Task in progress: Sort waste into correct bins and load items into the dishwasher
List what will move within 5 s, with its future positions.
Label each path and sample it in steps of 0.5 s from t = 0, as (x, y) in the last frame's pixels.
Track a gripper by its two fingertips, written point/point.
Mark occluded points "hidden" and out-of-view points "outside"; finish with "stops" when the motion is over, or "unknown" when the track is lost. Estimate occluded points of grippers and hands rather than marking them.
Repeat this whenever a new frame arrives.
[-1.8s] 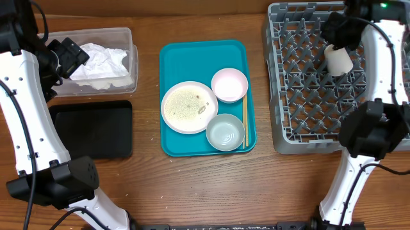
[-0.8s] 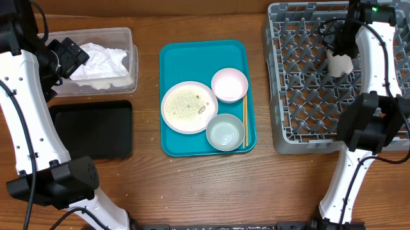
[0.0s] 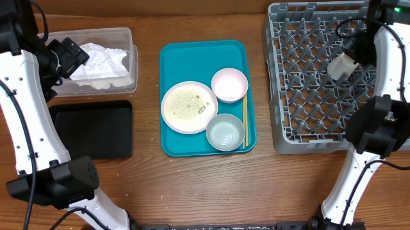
pink bowl: (229, 85) (229, 85) (229, 85) (229, 85) (229, 85) (230, 86) (267, 61) (313, 30) (334, 12) (333, 24) (340, 34)
robot's right gripper: (361, 61)/(361, 61) (326, 40)/(328, 41) (220, 58)/(240, 55) (199, 77)/(217, 76) (208, 85)/(220, 85) (213, 85)/(215, 85) (227, 58)/(227, 58) (311, 16)/(311, 16) outside (346, 9)/(346, 10) (369, 9)/(366, 22)

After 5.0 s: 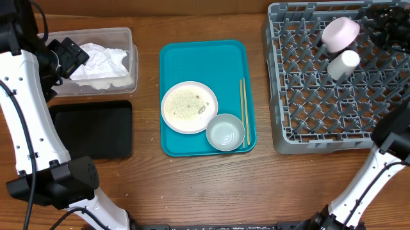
robot's right gripper: (369, 9)/(366, 22) (374, 3)/(374, 5) (333, 17)/(333, 17) (352, 36)/(352, 36) (355, 36)/(355, 36) (338, 26)/(338, 26) (360, 44)/(360, 44) (361, 31)/(361, 31) (289, 59)/(301, 63) (216, 117)/(238, 110) (211, 149)/(221, 142)

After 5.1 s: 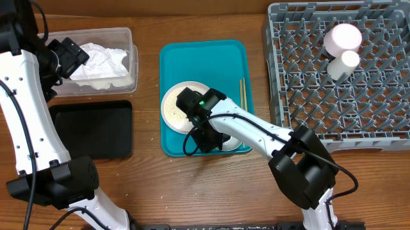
pale grey bowl: (225, 132) (231, 135) (262, 101) (319, 75) (333, 76) (331, 75) (335, 86) (338, 97) (339, 102) stops
robot's right gripper: (210, 149)/(220, 142) (219, 145)/(219, 145) (232, 97)/(233, 97) (326, 66)/(326, 66) (336, 69)/(336, 69) (331, 69)/(331, 69) (351, 80)/(354, 90) (361, 90)/(362, 91) (334, 90)/(334, 90) (352, 103)/(352, 103) (287, 75)/(306, 81)

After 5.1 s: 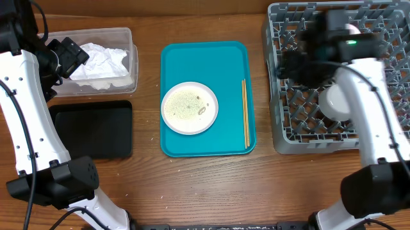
robot's right gripper: (268, 75)/(288, 79) (238, 108)/(248, 107) (242, 116)/(250, 115) (244, 115)/(249, 115) (244, 112)/(248, 111) (241, 113)/(245, 112) (242, 114)/(246, 113) (239, 108)/(244, 107) (239, 110)/(244, 109) (243, 108)/(247, 108) (243, 111)/(247, 110)

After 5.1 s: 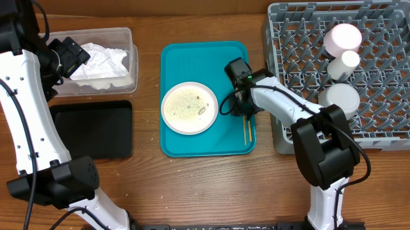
wooden chopstick: (243, 112) (243, 112) (278, 78) (300, 61) (297, 69) hidden hidden hidden hidden hidden hidden
wooden chopstick: (247, 108) (247, 107) (247, 107) (247, 107) (247, 107) (247, 107) (247, 107) (247, 107) (247, 108) (244, 109) (237, 109)
robot's right gripper: (242, 110)/(247, 110) (245, 110)/(246, 110) (262, 62)/(262, 62) (304, 57)/(304, 57) (293, 73)/(293, 73) (282, 81)/(291, 82) (244, 85)/(253, 84) (242, 110)/(247, 109) (243, 115)/(248, 115) (239, 106)/(245, 106) (239, 110)/(246, 110)

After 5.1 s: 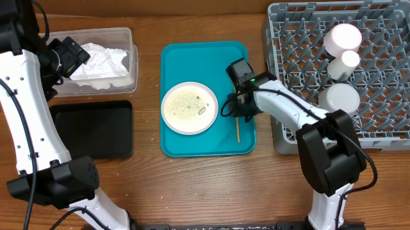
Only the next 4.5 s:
wooden chopstick: (236, 109) (247, 109) (247, 109) (247, 107) (243, 108) (240, 109) hidden hidden hidden hidden
robot's right gripper: (237, 111)/(243, 110) (237, 111)/(245, 109) (240, 108)/(248, 106) (242, 108)/(250, 106) (243, 107)/(243, 106) (244, 92)/(244, 92) (290, 70)/(290, 70) (286, 84)/(292, 84) (280, 77)/(300, 80) (346, 58)/(374, 80)

